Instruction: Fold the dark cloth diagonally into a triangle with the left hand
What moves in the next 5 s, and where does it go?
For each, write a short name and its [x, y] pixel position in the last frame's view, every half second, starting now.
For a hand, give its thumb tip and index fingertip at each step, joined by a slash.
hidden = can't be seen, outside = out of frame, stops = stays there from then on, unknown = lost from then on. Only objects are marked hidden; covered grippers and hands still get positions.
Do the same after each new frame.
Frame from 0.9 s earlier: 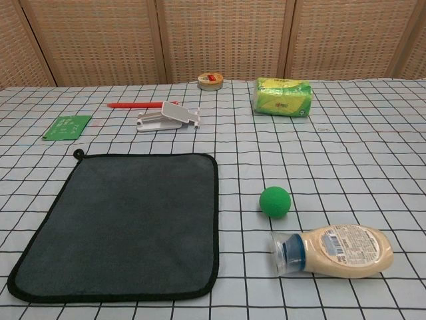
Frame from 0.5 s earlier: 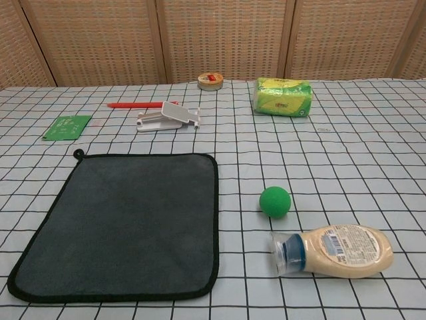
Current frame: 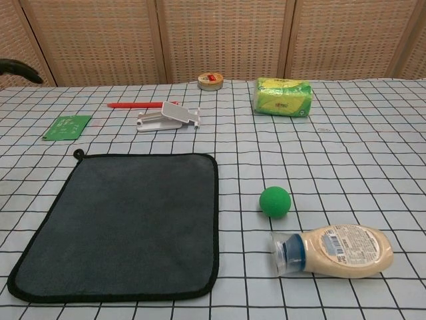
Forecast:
dark cloth with yellow underside: [128, 229] [128, 229] [128, 229] [128, 229] [128, 229] [128, 229] [128, 230] [127, 231] [121, 236] [114, 240] [108, 244]
left robot hand: [5, 107]/[42, 82] [142, 129]/[162, 115] [183, 141]/[198, 132] [191, 154]/[205, 145] [199, 164]/[210, 155] [201, 166]/[209, 160] [203, 164]/[208, 159] [197, 164]/[201, 159] [155, 183]/[160, 177] [120, 210]/[125, 205] [93, 233]/[99, 228]

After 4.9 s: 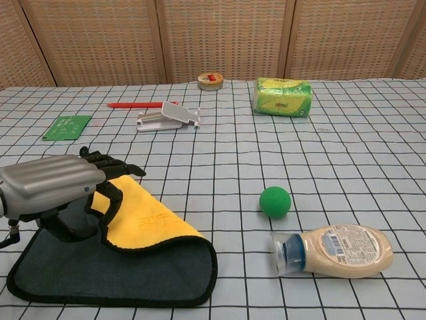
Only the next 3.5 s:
dark cloth with yellow underside: [109, 243] [104, 245] [100, 246] [97, 248] [93, 249] [89, 250] stops
left robot hand: [97, 230]/[103, 225] [77, 246]/[84, 241] [58, 253]/[65, 248] [40, 261]/[48, 255] [27, 267]/[35, 262] [17, 270]/[26, 265] [5, 267]/[59, 235] [0, 207]/[63, 162]

